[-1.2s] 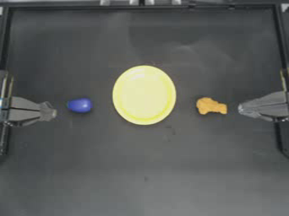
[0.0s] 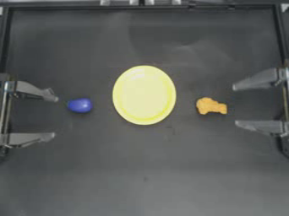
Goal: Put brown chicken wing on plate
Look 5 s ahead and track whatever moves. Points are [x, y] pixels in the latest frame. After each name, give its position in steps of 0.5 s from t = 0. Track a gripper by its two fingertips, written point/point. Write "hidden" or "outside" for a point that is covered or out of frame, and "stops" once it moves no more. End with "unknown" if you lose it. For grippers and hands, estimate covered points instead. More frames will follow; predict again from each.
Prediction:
brown chicken wing: [211, 106] [211, 106] [211, 106] [211, 106] [211, 106] [211, 106] [211, 106] [201, 100] [175, 90] [154, 87] [147, 89]
left gripper: [58, 99]/[55, 135] [61, 98]/[58, 133] [63, 96]/[62, 131] [68, 96]/[66, 130] stops
right gripper: [233, 87]/[236, 123] [226, 82]/[228, 114] [219, 76]/[220, 105] [215, 82]/[214, 107] [209, 90]/[208, 113] [206, 92]/[204, 114] [205, 97]/[203, 113] [195, 94]/[194, 106] [169, 85]/[169, 97] [149, 83]/[149, 94] [141, 84]/[141, 96]

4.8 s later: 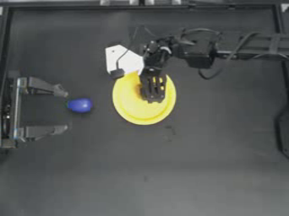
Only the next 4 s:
brown chicken wing: [149, 89] [145, 90] [144, 93] [143, 96] stops
right gripper: [143, 84]/[143, 95] [140, 85]/[140, 96] [140, 80]/[140, 95] [140, 76]/[140, 94] [141, 72]/[141, 93] [145, 69]/[145, 93] [155, 67]/[154, 93] [167, 66]/[166, 94] [177, 64]/[177, 95]

